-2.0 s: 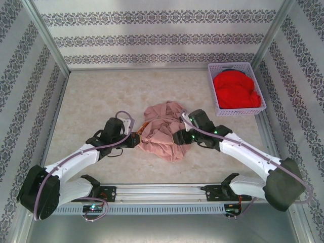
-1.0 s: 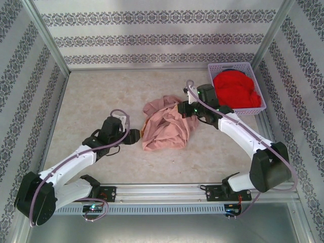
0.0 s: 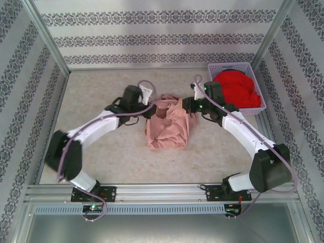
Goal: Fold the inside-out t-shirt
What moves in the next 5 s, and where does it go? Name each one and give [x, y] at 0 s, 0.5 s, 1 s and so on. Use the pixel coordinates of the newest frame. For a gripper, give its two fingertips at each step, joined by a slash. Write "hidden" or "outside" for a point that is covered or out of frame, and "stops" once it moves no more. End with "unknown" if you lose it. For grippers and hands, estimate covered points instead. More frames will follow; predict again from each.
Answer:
pink t-shirt: [170, 123] [163, 121] [160, 123] [159, 126] [160, 127] [158, 127] [157, 124] [168, 114] [178, 124] [175, 137] [174, 138]
robot's left gripper: [158, 108]/[158, 108] [143, 88]/[143, 88] [146, 103]/[146, 103] [132, 106]/[140, 106] [148, 116]/[158, 122] [160, 113]/[160, 113] [150, 110]/[150, 110] [146, 99]/[146, 99] [135, 90]/[135, 91] [134, 129]/[134, 128] [120, 126]/[134, 127]
robot's right gripper: [182, 101]/[182, 101] [190, 70]/[195, 70] [163, 118]/[172, 114] [162, 110]/[162, 110] [159, 96]/[159, 96] [168, 99]/[173, 101] [164, 139]/[173, 139] [199, 88]/[200, 87] [198, 83]/[199, 83] [165, 132]/[177, 128] [169, 130]/[170, 129]

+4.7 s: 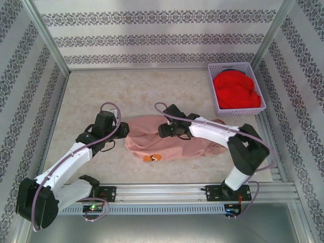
pink t-shirt: [173, 138] [174, 138] [175, 139] [177, 136] stops
robot's left gripper: [127, 128]/[130, 127] [137, 125]/[150, 129] [163, 125]/[165, 126] [162, 104]/[162, 104] [162, 108]/[162, 108] [161, 108]/[161, 108] [137, 105]/[145, 104] [154, 123]/[159, 123] [169, 118]/[170, 118] [160, 107]/[160, 107] [157, 111]/[157, 111]
robot's right gripper: [161, 131]/[171, 128] [171, 127]/[172, 127] [174, 128]/[174, 128] [179, 115]/[180, 115] [168, 129]/[175, 122] [164, 123]/[165, 122] [169, 114]/[170, 113] [171, 113]/[171, 113] [172, 112]/[172, 112] [185, 106]/[186, 106] [179, 121]/[186, 117]

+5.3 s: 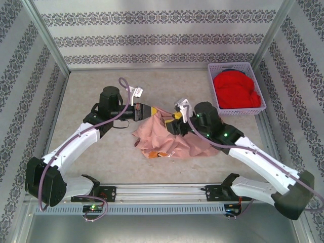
robot's left gripper: [157, 112]/[157, 112] [156, 112]/[156, 112] [149, 110]/[149, 110] [146, 116]/[154, 120] [161, 115]/[167, 119] [170, 114]/[170, 114] [157, 109]/[158, 109] [140, 121]/[148, 123] [146, 117]/[157, 123] [149, 115]/[161, 122] [153, 114]/[154, 114]
robot's right gripper: [165, 120]/[172, 114] [165, 119]/[167, 118] [176, 109]/[176, 109] [174, 109]/[174, 108] [174, 109]/[174, 109] [179, 108]/[180, 108] [180, 105]/[180, 104] [160, 115]/[160, 115] [159, 114]/[159, 114] [160, 112]/[160, 112] [162, 111]/[162, 111]

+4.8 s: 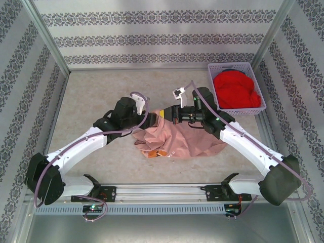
robot's left gripper: [148, 113]/[157, 117] [158, 114]/[158, 115] [151, 116]/[152, 116] [137, 125]/[149, 126] [143, 116]/[155, 119] [160, 111]/[160, 111] [159, 109]/[159, 109] [158, 109]/[158, 109] [148, 107]/[148, 107] [143, 114]/[150, 115] [140, 108]/[152, 113]
robot's right gripper: [160, 112]/[160, 112] [173, 108]/[173, 108] [166, 115]/[167, 114] [153, 120]/[154, 120] [156, 112]/[156, 112] [169, 105]/[169, 105] [170, 115]/[175, 113] [159, 122]/[162, 121] [165, 115]/[165, 115] [163, 120]/[163, 119] [163, 121]/[164, 121]

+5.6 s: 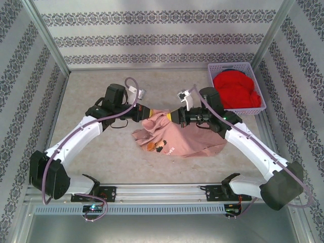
pink t-shirt: [179, 135] [178, 135] [178, 135] [177, 135] [177, 136] [177, 136] [177, 136] [177, 136] [177, 136] [177, 137] [165, 86]
robot's left gripper: [154, 113]/[154, 113] [154, 108]/[154, 108] [152, 106]/[152, 106] [150, 105]/[150, 105] [136, 108]/[145, 109] [147, 117]/[152, 119] [154, 113]/[155, 113] [152, 110]/[152, 110] [146, 120]/[147, 120] [137, 111]/[137, 111] [111, 71]/[111, 71]
robot's right gripper: [167, 114]/[167, 114] [162, 113]/[164, 112] [157, 123]/[161, 119] [154, 125]/[155, 125] [154, 117]/[154, 117] [156, 115]/[156, 115] [157, 116]/[157, 115] [162, 115]/[167, 112] [181, 118]/[191, 117] [178, 132]/[185, 131] [185, 70]/[186, 70]

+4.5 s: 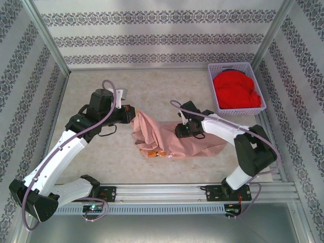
pink t-shirt: [177, 137] [165, 86] [165, 120] [165, 125] [166, 126] [161, 133] [160, 136] [163, 133] [164, 124] [165, 125] [169, 142]
robot's left gripper: [137, 112]/[137, 112] [111, 72]/[112, 72] [118, 141]/[127, 137] [144, 120]/[156, 119] [159, 116]/[159, 116] [138, 133]/[139, 133] [141, 125]/[152, 127] [156, 117]/[164, 121] [157, 101]/[157, 101] [151, 109]/[151, 109] [146, 128]/[155, 131]
robot's right gripper: [178, 132]/[185, 131] [185, 71]/[185, 71] [180, 129]/[190, 126] [180, 114]/[191, 114] [178, 109]/[179, 109] [179, 119]/[180, 119] [170, 122]/[170, 122] [168, 106]/[168, 106] [173, 85]/[173, 84] [177, 90]/[178, 89] [184, 129]/[194, 128]

